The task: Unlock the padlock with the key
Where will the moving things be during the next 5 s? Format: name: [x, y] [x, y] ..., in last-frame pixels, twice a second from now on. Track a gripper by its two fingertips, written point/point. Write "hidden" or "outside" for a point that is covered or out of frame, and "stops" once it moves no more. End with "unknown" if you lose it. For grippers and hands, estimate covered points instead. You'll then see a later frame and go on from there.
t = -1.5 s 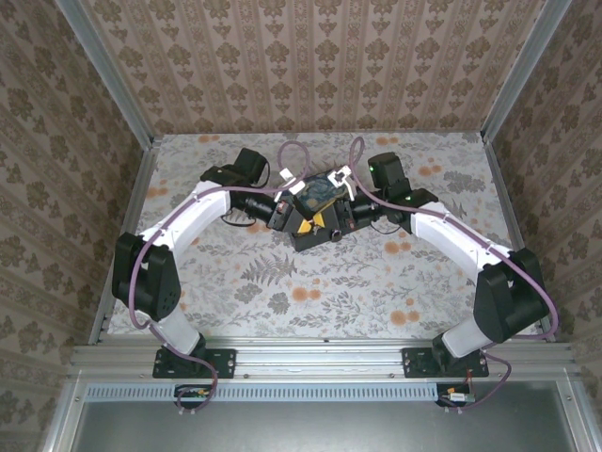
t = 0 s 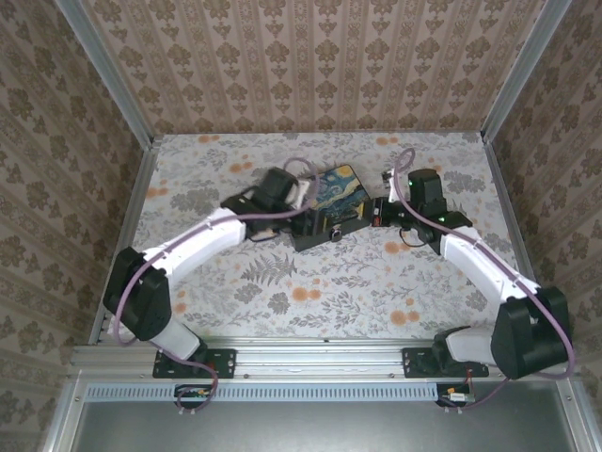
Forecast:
black tin box with Starry Night lid: [324, 208] [324, 206] [324, 203] [324, 201] [320, 197] [320, 196] [320, 196] [320, 194] [320, 191] stops
small metal padlock: [336, 234] hidden hidden hidden hidden [335, 221] hidden hidden hidden hidden hidden
small silver keys on ring: [361, 214] [374, 215] [387, 217] [400, 218] [392, 220] [382, 236] [394, 229] [394, 225] stops
robot's left gripper: [305, 222]/[321, 224] [325, 240]/[346, 240] [331, 235]/[350, 232] [324, 235]/[340, 232] [327, 232]/[335, 231] [319, 215]/[324, 214] [317, 236]/[340, 235] [326, 220]/[345, 216] [324, 221]/[338, 217] [324, 219]/[336, 216] [326, 217]/[333, 215]
robot's right gripper: [360, 208]/[360, 208] [399, 215]/[399, 215] [407, 216]/[407, 216] [405, 217]/[405, 217] [398, 220]/[398, 220] [384, 234]/[384, 234] [401, 227]/[401, 227] [398, 226]/[398, 226] stops

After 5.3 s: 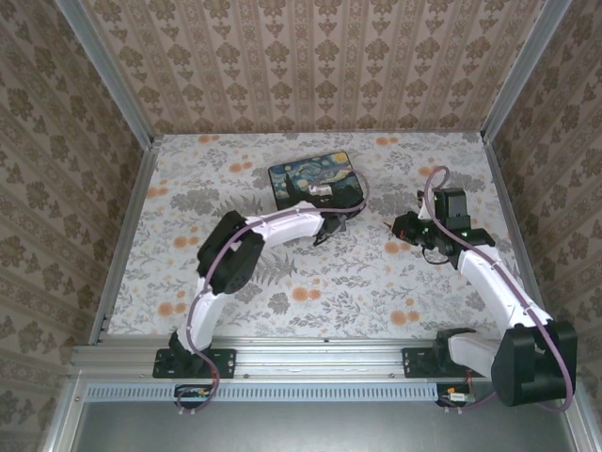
black tin box with Starry Night lid: [315, 189] [313, 202] [314, 218] [315, 213] [315, 213] [315, 213] [315, 213] [316, 213] [315, 216] [317, 225] [320, 232]
small metal padlock: hidden hidden hidden hidden hidden [314, 194] [313, 191] [315, 195] [318, 197] [321, 203] [322, 208]
small silver keys on ring: [389, 227] [385, 234] [379, 236] [381, 238] [375, 236] [369, 234] [366, 232] [363, 227] stops
robot's left gripper: [318, 222]/[325, 220] [308, 224]/[316, 223] [311, 217]/[317, 215] [316, 197]/[333, 197] [303, 197]/[312, 216] [312, 184]/[310, 206] [325, 183]/[319, 202] [328, 194]/[322, 211] [329, 200]/[325, 209] [334, 209]/[331, 216] [338, 208]/[334, 226]
robot's right gripper: [393, 226]/[393, 226] [387, 232]/[387, 232] [382, 232]/[382, 232] [383, 234]/[383, 234] [381, 235]/[381, 235] [371, 231]/[371, 231] [367, 227]/[367, 227] [365, 223]/[365, 223] [360, 222]/[360, 222] [358, 218]/[358, 218] [360, 224]/[360, 224]

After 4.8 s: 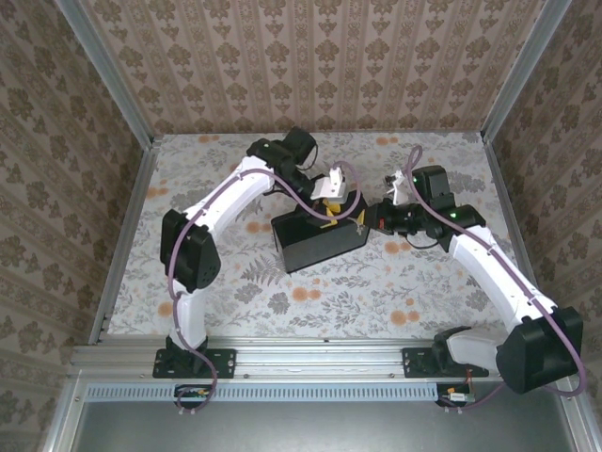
black tin box with Starry Night lid: [320, 232] [320, 232] [320, 232] [320, 232] [321, 232] [326, 233] stops
small metal padlock: [323, 208] [321, 209] [321, 211] [322, 215] [324, 217] [329, 218] [334, 217] stops
small silver keys on ring: [358, 225] [358, 231] [358, 235] [358, 236] [357, 236] [360, 240] [361, 241] [364, 234] [360, 228] stops
robot's left gripper: [338, 213]/[335, 223] [332, 206]/[328, 224] [327, 207]/[319, 227] [331, 212]/[323, 230] [332, 218]/[325, 231] [341, 219]/[334, 231] [343, 221]/[339, 230] [344, 219]/[341, 227] stops
robot's right gripper: [359, 220]/[359, 220] [360, 225]/[360, 225] [360, 230]/[360, 230] [360, 231]/[360, 231] [359, 232]/[359, 232] [361, 235]/[361, 235] [363, 236]/[363, 236] [367, 230]/[367, 230] [363, 221]/[363, 221] stops

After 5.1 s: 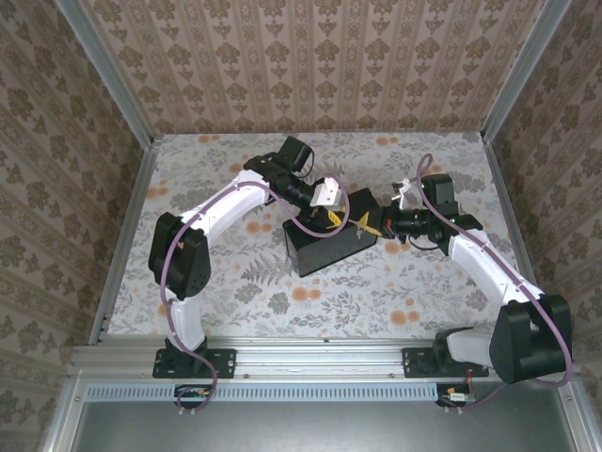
black tin box with Starry Night lid: [331, 233] [331, 233] [331, 232] [329, 231] [324, 228] [318, 225] [313, 223] [311, 224] stops
small metal padlock: [337, 215] [337, 215] [337, 215] [335, 213] [330, 210] [324, 208] [320, 208] [320, 211] [316, 213] stops
small silver keys on ring: [357, 228] [357, 227] [356, 227] [353, 225] [347, 222] [339, 220] [333, 220] stops
robot's left gripper: [343, 215]/[341, 223] [343, 215]/[341, 222] [343, 215]/[341, 222] [342, 213]/[340, 221] [336, 210]/[335, 218] [330, 208]/[329, 216] [326, 206]/[325, 214] [328, 204]/[325, 221] [327, 205]/[322, 225] [320, 206]/[314, 225] [323, 211]/[319, 223]
robot's right gripper: [361, 223]/[361, 223] [359, 223]/[359, 223] [358, 222]/[358, 222] [354, 221]/[354, 221] [347, 218]/[347, 218] [340, 215]/[340, 215] [335, 212]/[335, 212] [332, 215]/[332, 215] stops

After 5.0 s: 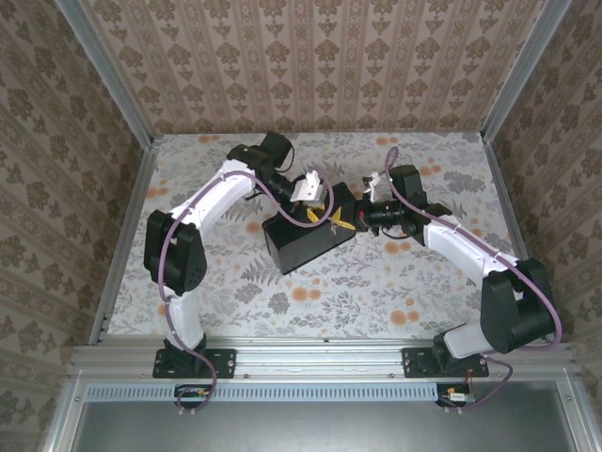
black tin box with Starry Night lid: [309, 228] [309, 226] [308, 225] [304, 224] [300, 222] [297, 222] [296, 221] [300, 222] [307, 223] stops
small silver keys on ring: [333, 224] [331, 222] [330, 220] [326, 217] [320, 214] [318, 214] [316, 212] [312, 212] [319, 213] [334, 211] [333, 211]
robot's left gripper: [323, 211]/[319, 223] [324, 212]/[321, 220] [320, 207]/[318, 215] [317, 208]/[315, 216] [310, 201]/[309, 208] [314, 207]/[313, 214] [308, 201]/[308, 209] [315, 203]/[314, 210] [322, 202]/[321, 210] stops
robot's right gripper: [333, 219]/[333, 219] [333, 218]/[333, 218] [329, 212]/[329, 212] [325, 213]/[325, 213] [317, 204]/[317, 204] [319, 211]/[319, 211] [312, 205]/[313, 206] [312, 211]/[314, 214] [319, 216]/[324, 223] [340, 216]/[344, 221] [337, 208]/[340, 212]

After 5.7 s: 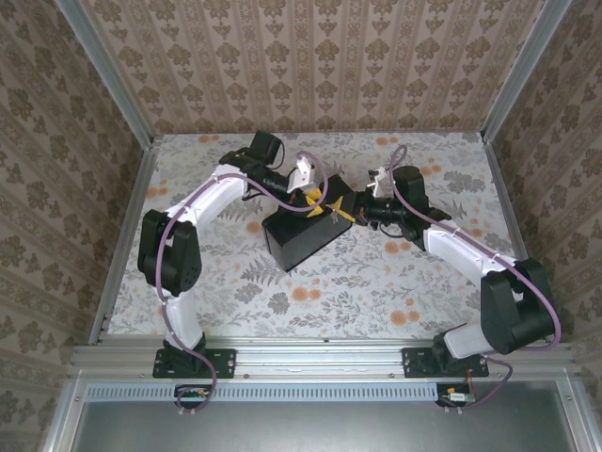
robot's right gripper: [335, 206]/[336, 208] [333, 205]/[333, 205] [326, 203]/[326, 203] [351, 197]/[357, 200] [339, 202]/[343, 195] [323, 212]/[328, 199] [324, 209]/[328, 199] [324, 204]/[326, 199] [326, 205]/[326, 205] stops

